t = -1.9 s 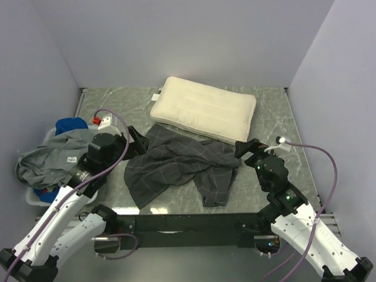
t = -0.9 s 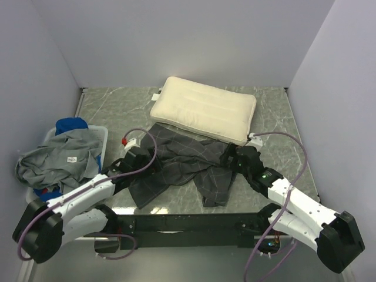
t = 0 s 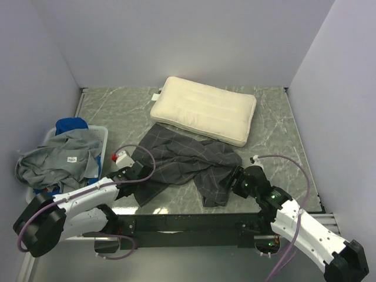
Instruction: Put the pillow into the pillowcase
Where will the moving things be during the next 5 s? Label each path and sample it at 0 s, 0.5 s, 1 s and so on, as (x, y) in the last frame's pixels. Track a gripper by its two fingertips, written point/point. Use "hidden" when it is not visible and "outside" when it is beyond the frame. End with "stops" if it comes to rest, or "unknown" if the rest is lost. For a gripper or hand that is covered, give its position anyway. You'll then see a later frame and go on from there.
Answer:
dark grey checked pillowcase: (180, 163) (179, 141) (181, 119) (175, 126) (174, 138) (174, 145) (172, 144) (172, 143) (170, 145) (167, 147) (166, 147)
robot's left gripper: (142, 178)/(146, 175) (115, 116)/(115, 116) (93, 62)/(93, 62) (93, 85)/(93, 85) (105, 135)/(117, 121) (180, 150)/(198, 151) (218, 171)/(236, 180) (227, 177)/(227, 177) (201, 172)/(201, 172) (178, 178)/(178, 178) (160, 184)/(173, 182)
robot's right gripper: (220, 183)/(231, 188) (233, 156)/(233, 156) (262, 116)/(262, 116) (261, 117)/(262, 118) (235, 161)/(248, 168) (239, 147)/(251, 155) (243, 143)/(253, 152) (239, 148)/(248, 157) (233, 158)/(233, 158) (233, 141)/(233, 141) (211, 138)/(211, 138)

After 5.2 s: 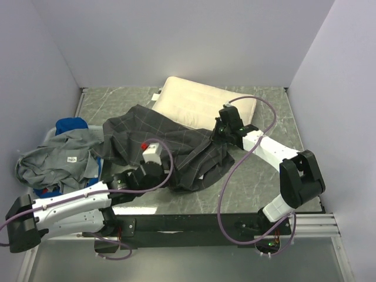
cream pillow: (204, 110) (204, 110) (204, 110) (204, 110) (206, 110) (216, 113) (218, 113) (217, 113) (226, 117) (241, 124) (237, 129)
robot's left gripper: (164, 175)/(182, 175) (185, 154)/(203, 162) (183, 146)/(183, 146) (156, 158)/(156, 158) (151, 155)/(151, 155) (148, 148)/(148, 148) (148, 147)/(148, 147) (148, 145)/(148, 145) (149, 142)/(149, 142) (149, 141)/(149, 141) (151, 135)/(151, 135)
robot's right gripper: (211, 138)/(211, 138) (211, 133)/(211, 133) (205, 128)/(219, 131) (184, 101)/(202, 102) (191, 115)/(191, 115) (217, 123)/(217, 123) (224, 131)/(239, 140) (241, 129)/(250, 144) (252, 138)/(252, 138) (269, 150)/(273, 158) (222, 117)/(240, 124)

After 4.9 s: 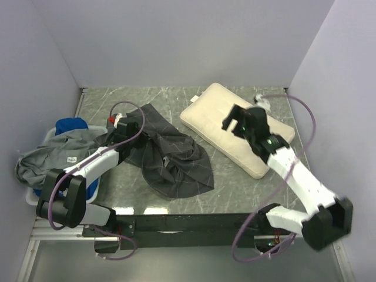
cream pillow: (237, 129) (237, 129) (240, 129) (250, 144) (244, 161) (230, 176) (224, 176) (233, 168) (233, 173) (234, 170) (232, 167)
dark grey checked pillowcase: (163, 152) (163, 152) (163, 152) (162, 151) (158, 147) (155, 144) (153, 144) (154, 146) (155, 146) (154, 144) (153, 143)
robot's left gripper: (151, 136)/(151, 136) (148, 136)/(148, 136) (147, 136)/(147, 136) (149, 136)/(149, 136) (157, 117)/(158, 117) (166, 117)/(166, 117) (168, 121)/(169, 120) (171, 132)/(172, 131) (171, 135)/(171, 135) (174, 134)/(174, 134) (171, 150)/(171, 150)
robot's right gripper: (225, 122)/(243, 129) (203, 99)/(221, 102) (203, 112)/(207, 112) (219, 130)/(219, 130) (220, 157)/(220, 157) (205, 177)/(205, 177) (193, 181)/(193, 181) (202, 154)/(202, 154) (206, 171)/(206, 171) (195, 172)/(195, 172) (198, 150)/(198, 150)

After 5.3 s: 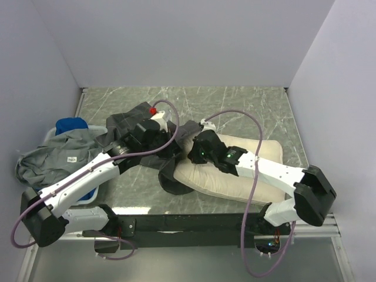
cream pillow: (229, 166) (230, 164) (230, 164) (229, 163) (229, 163) (219, 157) (209, 149) (209, 147) (209, 146) (206, 145) (205, 141)
dark grey checked pillowcase: (152, 142) (154, 139) (156, 138) (156, 138) (156, 138) (155, 134) (156, 125) (157, 120) (156, 118) stops
robot's left gripper: (182, 150)/(182, 150) (192, 162)/(193, 162) (190, 153)/(192, 152) (188, 131)/(203, 131) (183, 122)/(202, 129) (194, 130)/(194, 130) (215, 116)/(215, 116) (178, 126)/(199, 130) (148, 161)/(166, 158) (161, 152)/(161, 152) (190, 148)/(190, 148)
robot's right gripper: (190, 155)/(190, 155) (197, 141)/(197, 141) (204, 138)/(219, 145) (263, 145)/(277, 160) (269, 153)/(280, 169) (263, 155)/(265, 158) (245, 154)/(245, 154) (241, 152)/(254, 164) (233, 165)/(244, 175) (227, 165)/(237, 174) (222, 168)/(222, 168)

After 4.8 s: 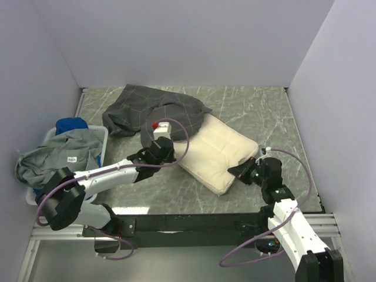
cream pillow: (204, 145) (207, 136) (204, 137) (206, 136) (216, 127) (212, 128) (190, 150) stops
dark grey checked pillowcase: (155, 115) (155, 117) (153, 116) (155, 115) (176, 116) (173, 122) (162, 122) (156, 123) (155, 124) stops
robot's left gripper: (174, 151)/(174, 151) (170, 131)/(178, 129) (140, 165)/(153, 160) (159, 147)/(159, 147) (211, 112)/(211, 112) (203, 99)/(203, 99) (168, 158)/(168, 158) (158, 172)/(158, 172) (155, 177)/(169, 176) (186, 167)/(205, 176) (203, 162)/(219, 176)
robot's right gripper: (228, 170)/(229, 170) (227, 146)/(227, 146) (226, 150)/(226, 150) (230, 146)/(230, 146) (240, 124)/(240, 124) (246, 115)/(246, 115) (206, 184)/(206, 184) (206, 172)/(220, 168) (210, 127)/(225, 129) (197, 120)/(207, 124) (201, 121)/(201, 121)

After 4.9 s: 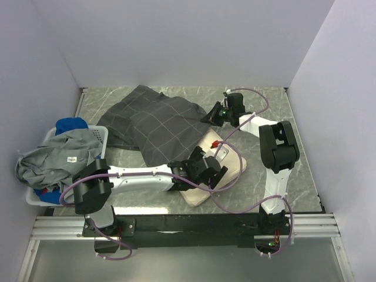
cream pillow: (189, 151) (189, 151) (188, 145) (196, 123) (208, 127) (192, 137) (181, 134) (180, 132) (178, 128) (171, 107) (174, 94)
dark grey checked pillowcase: (155, 126) (155, 126) (156, 126) (194, 100) (221, 110) (220, 124) (192, 117) (192, 115) (191, 113) (185, 112) (197, 114)
robot's left gripper: (199, 163)/(215, 176) (209, 167)/(224, 183) (212, 170)/(212, 170) (185, 146)/(185, 146) (190, 135)/(190, 135) (166, 148)/(166, 148) (158, 150)/(158, 150) (157, 147)/(157, 147) (157, 141)/(157, 140) (151, 115)/(151, 115) (155, 74)/(155, 74)
robot's right gripper: (201, 121)/(201, 121) (201, 121)/(201, 121) (204, 120)/(204, 120) (222, 109)/(222, 109) (234, 97)/(234, 97) (187, 120)/(187, 120) (195, 120)/(213, 119) (201, 162)/(211, 161) (188, 147)/(197, 147) (186, 120)/(186, 120) (184, 61)/(184, 61)

